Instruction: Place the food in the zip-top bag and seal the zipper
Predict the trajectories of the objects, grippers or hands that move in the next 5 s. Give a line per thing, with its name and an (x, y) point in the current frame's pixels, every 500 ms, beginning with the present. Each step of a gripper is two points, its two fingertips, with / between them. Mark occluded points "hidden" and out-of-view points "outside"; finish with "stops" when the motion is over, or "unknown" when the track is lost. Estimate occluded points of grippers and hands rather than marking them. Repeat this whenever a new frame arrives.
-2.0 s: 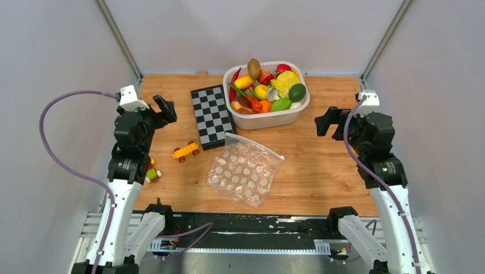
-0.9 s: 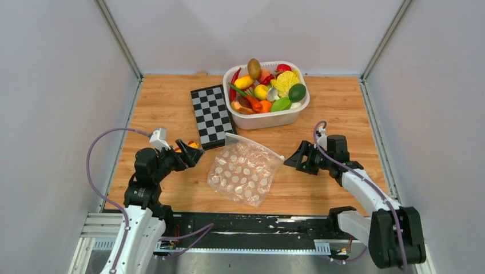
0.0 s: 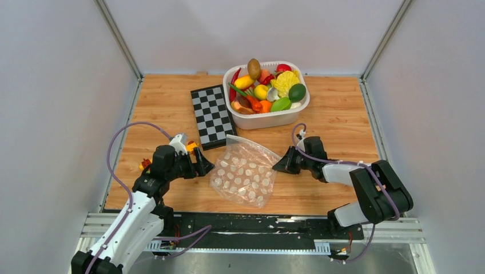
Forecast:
clear dotted zip-top bag: (245, 171) (246, 165) (249, 161) (246, 166) (244, 168) (242, 170) (240, 172) (239, 174) (238, 177) stops
robot's left gripper: (198, 168)/(214, 166) (203, 164)/(218, 163) (222, 152)/(237, 154) (234, 145)/(250, 144) (232, 147)/(249, 144) (231, 149)/(249, 145) (231, 149)/(246, 146) (233, 151)/(247, 149) (237, 150)/(243, 150) (241, 151)/(241, 151) (234, 151)/(251, 149)
robot's right gripper: (273, 166)/(273, 167) (273, 160)/(273, 160) (272, 166)/(272, 165) (269, 171)/(270, 171) (266, 174)/(266, 174) (262, 180)/(263, 179) (261, 182)/(261, 182) (260, 184)/(260, 184) (260, 184)/(260, 184) (260, 181)/(260, 181) (262, 180)/(262, 179)

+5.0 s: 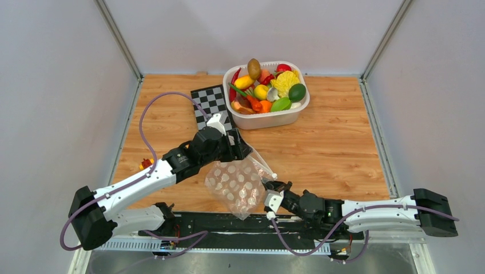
clear dotted zip-top bag: (240, 179) (240, 179) (239, 179) (238, 175) (233, 168) (228, 166) (228, 166) (236, 161) (243, 156) stops
robot's left gripper: (235, 151)/(251, 149) (232, 151)/(250, 148) (237, 155)/(248, 153) (243, 153)/(243, 153) (239, 148)/(239, 148) (237, 151)/(237, 151) (240, 153)/(240, 153) (242, 153)/(242, 153) (240, 153)/(252, 155) (245, 154)/(258, 158) (247, 155)/(261, 159)
robot's right gripper: (262, 180)/(262, 179) (261, 180)/(262, 180) (260, 180)/(260, 179) (259, 178)/(260, 177) (257, 183)/(269, 167) (262, 152)/(277, 142) (249, 164)/(257, 161) (253, 164)/(253, 164) (263, 157)/(263, 157) stops

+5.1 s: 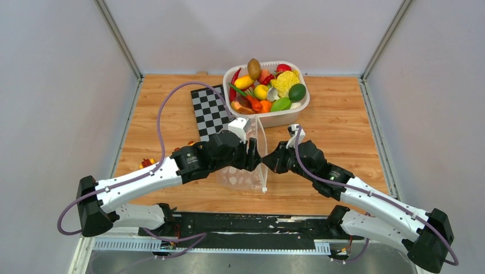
clear dotted zip-top bag: (244, 155) (242, 157) (239, 161) (239, 161) (247, 154) (300, 142) (269, 151) (253, 152) (232, 154) (216, 162) (215, 167)
robot's left gripper: (247, 154)/(261, 159) (247, 152)/(259, 156) (243, 149)/(259, 153) (245, 151)/(256, 154) (249, 151)/(249, 151) (280, 143)/(280, 143) (250, 148)/(253, 149) (237, 152)/(245, 153) (227, 148)/(227, 148) (214, 163)/(214, 163) (216, 161)/(216, 161)
robot's right gripper: (262, 159)/(262, 159) (259, 160)/(260, 160) (256, 164)/(257, 164) (256, 164)/(256, 163) (265, 156)/(266, 156) (320, 149)/(321, 149) (278, 159)/(278, 159) (258, 157)/(259, 156) (248, 159)/(249, 158) (237, 160)/(237, 160) (243, 147)/(253, 143)

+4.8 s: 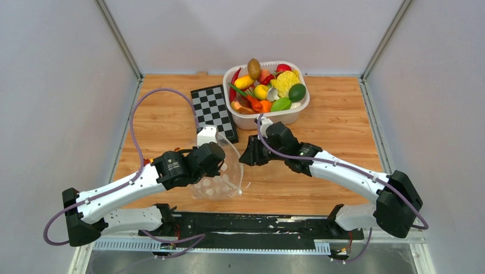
clear dotted zip-top bag: (217, 169) (214, 166) (214, 165) (214, 164) (215, 165) (217, 166) (218, 166) (223, 166) (229, 166) (229, 163) (227, 160)
white garlic bulb: (273, 95) (273, 95) hidden hidden hidden (274, 94) (269, 100) (261, 125) (253, 155) (237, 168) (219, 180)
robot's left gripper: (216, 164)/(216, 164) (218, 161)/(218, 161) (220, 161)/(220, 161) (220, 161)/(220, 161) (221, 162)/(221, 162) (223, 163)/(223, 163) (225, 163)/(225, 163) (228, 162)/(228, 162) (234, 163)/(234, 163) (236, 160)/(236, 160) (224, 157)/(224, 157)
robot's right gripper: (240, 159)/(244, 158) (264, 110)/(276, 109) (269, 93)/(280, 93) (267, 94)/(277, 94) (271, 93)/(276, 93) (273, 94)/(273, 94) (269, 94)/(270, 94) (264, 125)/(264, 125) (258, 154)/(259, 153) (251, 161)/(252, 159) (251, 159)/(257, 149)

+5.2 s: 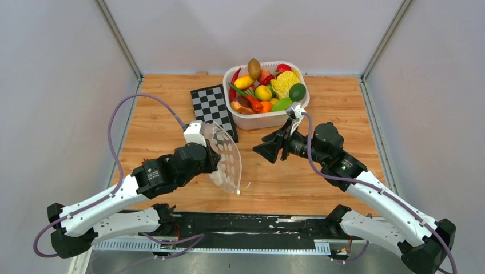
clear dotted zip-top bag: (223, 157) (227, 161) (229, 162) (229, 163) (230, 163) (230, 163) (230, 163) (229, 162) (233, 165) (234, 164) (237, 163)
white garlic bulb: (216, 178) (217, 179) (217, 180) (218, 180) (218, 181) (218, 181) (218, 181) (218, 180) (218, 180) (221, 180) (228, 185)
dark green avocado: (297, 92) (297, 92) (297, 92) (297, 93) (296, 93) (296, 94) (291, 94) (279, 113) (256, 155) (249, 163) (249, 153)
robot's left gripper: (220, 156)/(220, 156) (223, 160)/(223, 160) (226, 161)/(226, 161) (229, 162)/(229, 162) (229, 162)/(229, 162) (229, 162)/(229, 162) (229, 162)/(229, 162) (230, 160)/(230, 160) (234, 161)/(234, 161) (236, 160)/(236, 160) (240, 160)/(240, 160)
robot's right gripper: (254, 147)/(262, 138) (272, 114)/(290, 114) (289, 91)/(309, 96) (289, 91)/(306, 95) (293, 92)/(304, 95) (292, 92)/(303, 95) (287, 94)/(297, 96) (278, 114)/(285, 112) (259, 163)/(261, 153) (249, 169)/(255, 160) (247, 159)/(257, 151)

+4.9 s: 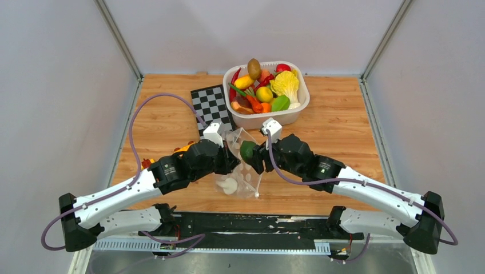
light green starfruit: (280, 104) (280, 104) (280, 104) (280, 104) (280, 104) (279, 103) (278, 102) (278, 99) (280, 97) (272, 120) (259, 155)
robot's left gripper: (239, 161)/(239, 161) (236, 157)/(236, 157) (232, 154)/(232, 154) (230, 155)/(230, 155) (231, 157)/(231, 157) (230, 159)/(230, 159) (230, 160)/(230, 160) (231, 160)/(231, 160) (232, 160)/(232, 160) (234, 159)/(234, 159) (239, 161)/(239, 161)
robot's right gripper: (248, 159)/(258, 151) (243, 163)/(253, 153) (240, 166)/(252, 150) (260, 121)/(280, 113) (276, 103)/(295, 104) (273, 99)/(290, 101) (273, 101)/(286, 103) (275, 103)/(284, 104) (277, 97)/(286, 98) (271, 123)/(277, 122) (261, 163)/(264, 156)

